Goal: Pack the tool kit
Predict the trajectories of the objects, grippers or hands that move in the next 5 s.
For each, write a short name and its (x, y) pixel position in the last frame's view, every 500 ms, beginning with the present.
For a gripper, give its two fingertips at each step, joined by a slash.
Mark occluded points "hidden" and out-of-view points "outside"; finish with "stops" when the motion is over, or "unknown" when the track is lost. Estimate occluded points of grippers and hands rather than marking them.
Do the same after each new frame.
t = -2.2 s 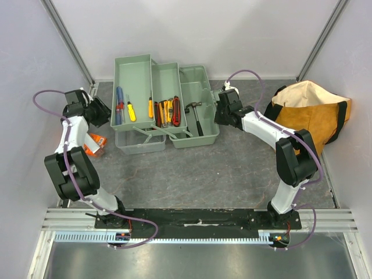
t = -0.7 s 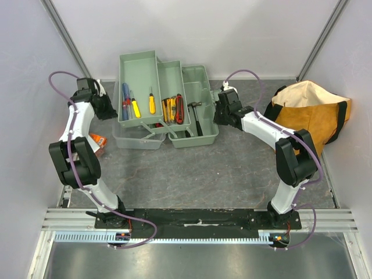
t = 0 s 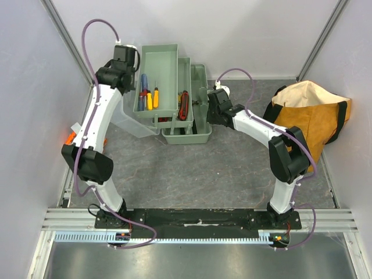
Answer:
green toolbox with clear lid: (163, 96) (166, 94) (168, 92) (170, 91) (174, 90) (179, 93) (184, 96) (187, 98) (187, 98) (185, 97) (166, 100)
robot's left gripper: (123, 86)/(123, 86) (137, 81)/(137, 81) (148, 77)/(148, 77) (152, 76)/(152, 76) (164, 76)/(164, 76) (178, 75)/(183, 80) (192, 81)/(204, 89) (190, 71)/(207, 77) (156, 103)/(167, 98) (162, 105)/(169, 101) (157, 104)/(164, 101)
robot's right gripper: (208, 120)/(208, 120) (208, 120)/(208, 120) (201, 127)/(208, 128) (208, 114)/(219, 118) (220, 117)/(226, 120) (217, 125)/(223, 128) (216, 125)/(224, 129) (219, 125)/(229, 130) (212, 99)/(224, 105) (200, 99)/(207, 102) (176, 111)/(184, 113)

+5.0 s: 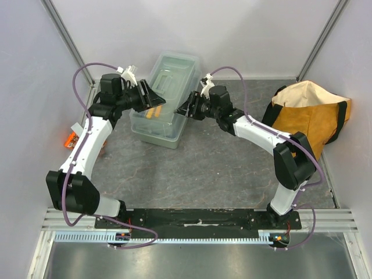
robot's left gripper: (156, 103)/(164, 101) (136, 88)/(148, 84) (135, 98)/(146, 93) (142, 101)/(150, 96) (143, 102)/(151, 97) (143, 103)/(151, 98) (143, 103)/(151, 99) (144, 102)/(152, 98) stops
robot's right gripper: (176, 111)/(184, 113) (202, 93)/(213, 101) (199, 99)/(205, 109) (194, 94)/(194, 103) (194, 94)/(193, 104) (191, 98)/(192, 107) (191, 98)/(194, 107) (190, 97)/(195, 106) (191, 99)/(195, 105) (190, 98)/(195, 104) (193, 100)/(195, 103)

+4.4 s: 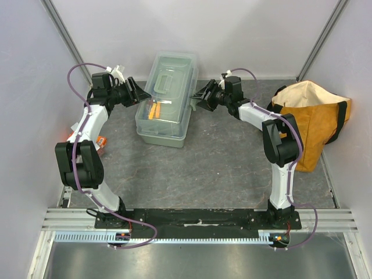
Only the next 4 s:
green toolbox with clear lid: (167, 99) (167, 99) (167, 99) (171, 99) (174, 99) stops
robot's left gripper: (144, 100)/(152, 97) (145, 100)/(152, 97) (145, 100)/(152, 97) (149, 100)/(156, 97) (152, 102)/(159, 99) (153, 102)/(160, 99) (156, 102)/(162, 100) (151, 106)/(162, 101) (125, 111)/(142, 106)
robot's right gripper: (190, 98)/(196, 104) (192, 100)/(195, 103) (193, 102)/(195, 104) (196, 100)/(202, 104) (212, 100)/(213, 100) (200, 110)/(200, 110) (200, 108)/(200, 108) (212, 108)/(217, 109) (243, 87)/(262, 96)

